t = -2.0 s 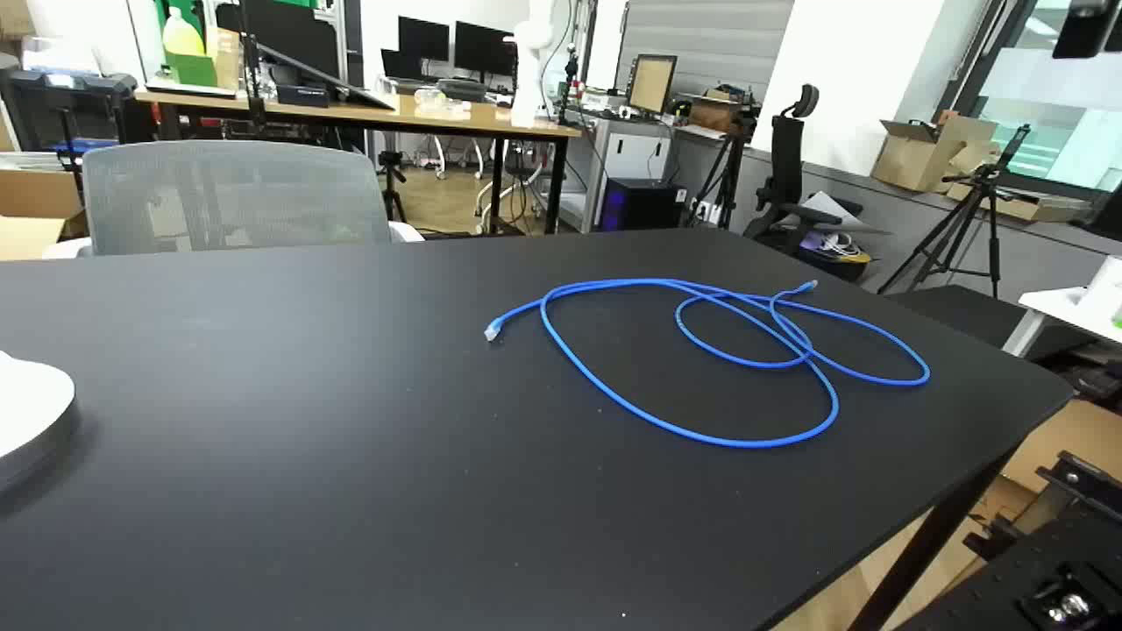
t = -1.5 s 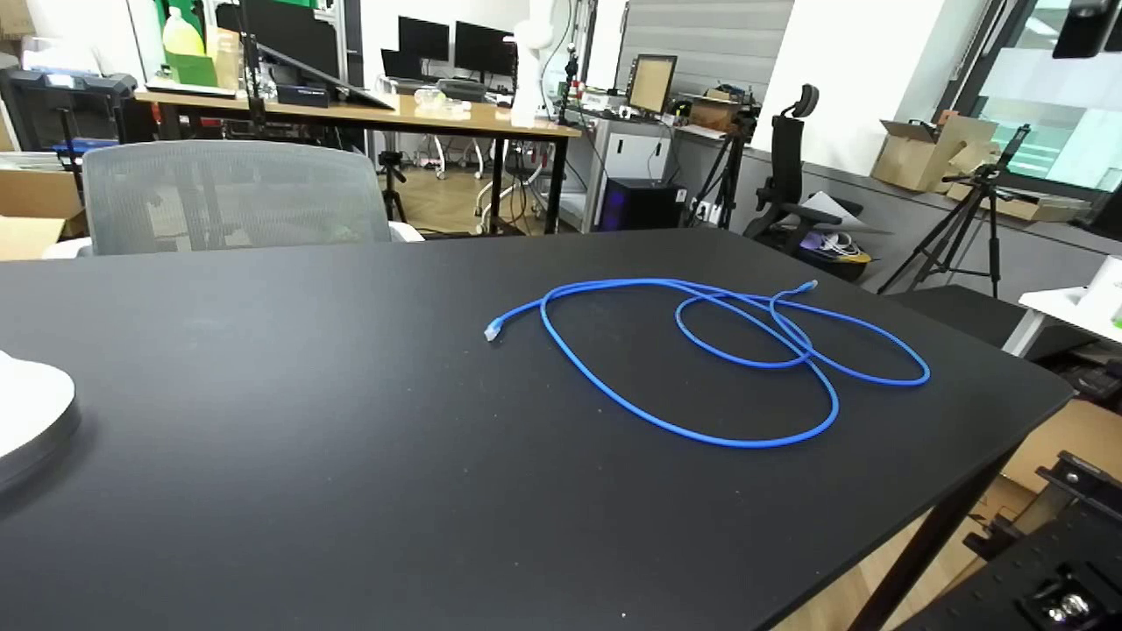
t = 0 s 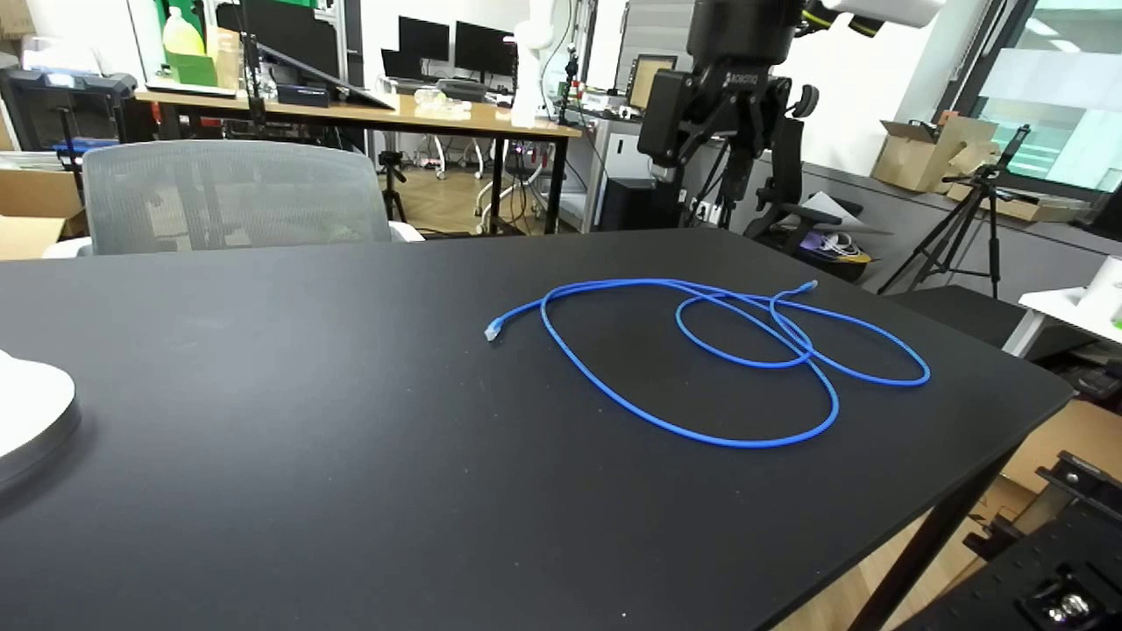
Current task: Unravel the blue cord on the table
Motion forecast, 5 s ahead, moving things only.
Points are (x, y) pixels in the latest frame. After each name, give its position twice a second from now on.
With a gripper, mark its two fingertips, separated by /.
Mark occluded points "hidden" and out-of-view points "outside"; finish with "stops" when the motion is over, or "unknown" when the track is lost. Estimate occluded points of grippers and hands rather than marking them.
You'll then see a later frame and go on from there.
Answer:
blue ethernet cord: (722, 347) (722, 347) (722, 347) (722, 347) (722, 346) (722, 346) (720, 339) (692, 320) (660, 306) (652, 319) (645, 331)
gripper: (727, 195)/(667, 207) (714, 212)/(645, 220) (669, 274)/(597, 287) (614, 330)/(542, 341) (582, 340)/(534, 346) (563, 343)/(553, 344) (551, 317)/(547, 318) (504, 248)/(500, 249) (467, 208)/(463, 210) (482, 271)/(480, 274) (480, 333)/(479, 338)

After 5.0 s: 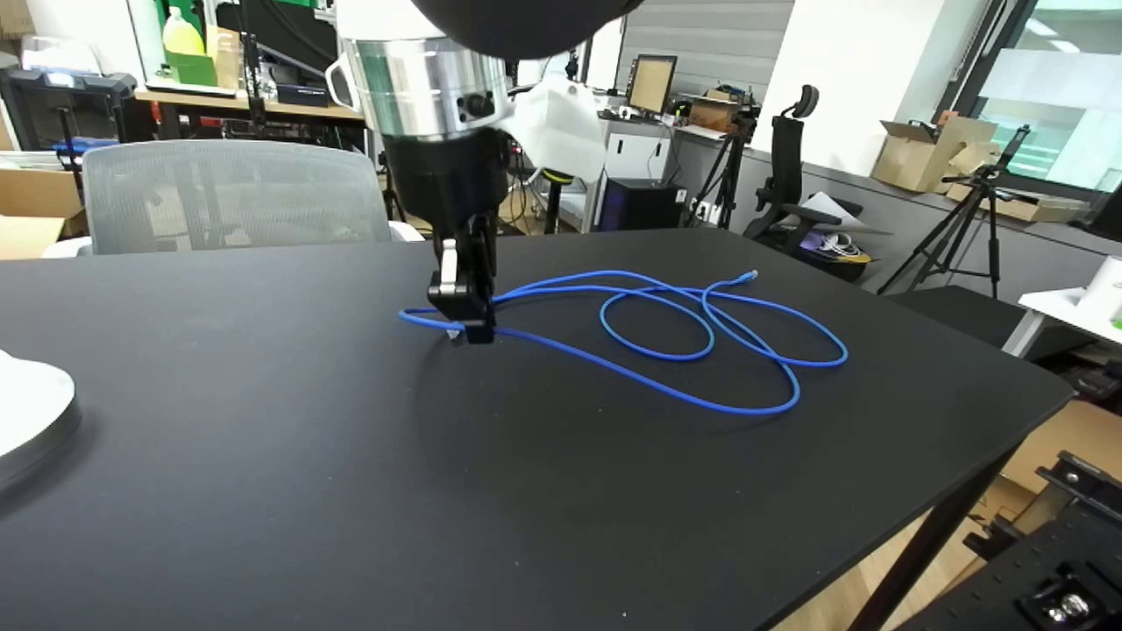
gripper: (480, 333)/(479, 338) (511, 361)/(510, 390) (565, 268)/(553, 318) (656, 205)/(631, 242) (655, 213)/(626, 246) (682, 226)/(651, 249) (671, 248)/(646, 269) (663, 257)/(643, 275) (657, 278)/(648, 287) (647, 272)/(645, 274) (647, 232)/(645, 233)

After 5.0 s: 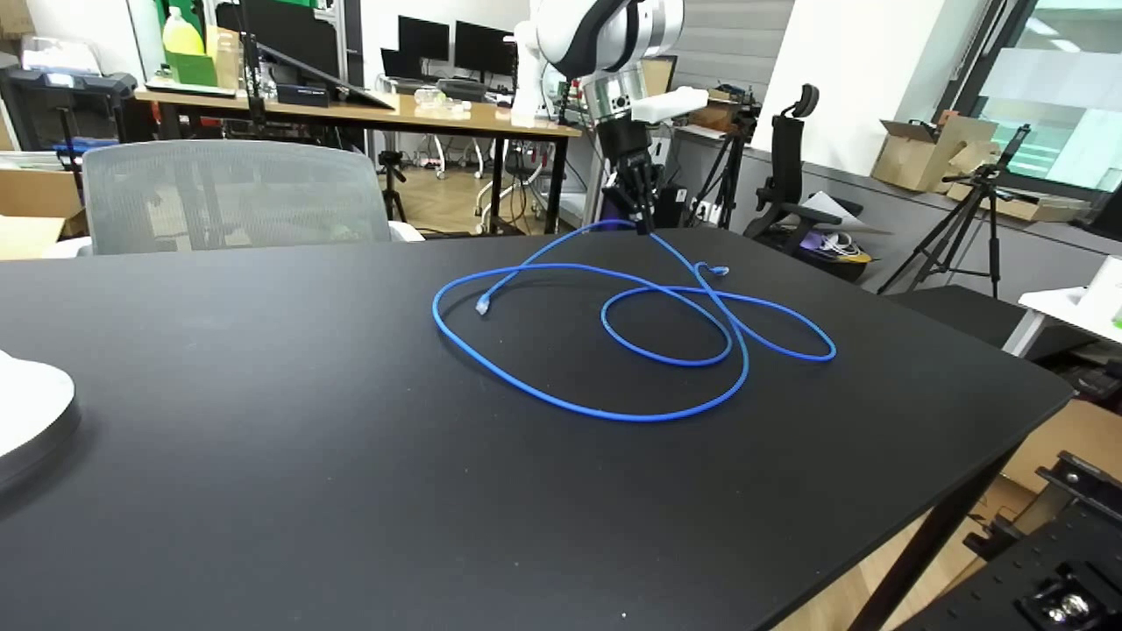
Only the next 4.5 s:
gripper: (647, 232)/(645, 233) (663, 206)/(660, 207) (678, 211)/(674, 211) (713, 277)/(708, 277) (728, 290)/(723, 289) (751, 301)/(747, 299) (764, 314)/(759, 311) (779, 321)/(743, 304) (789, 281)/(715, 264) (782, 262)/(696, 263)

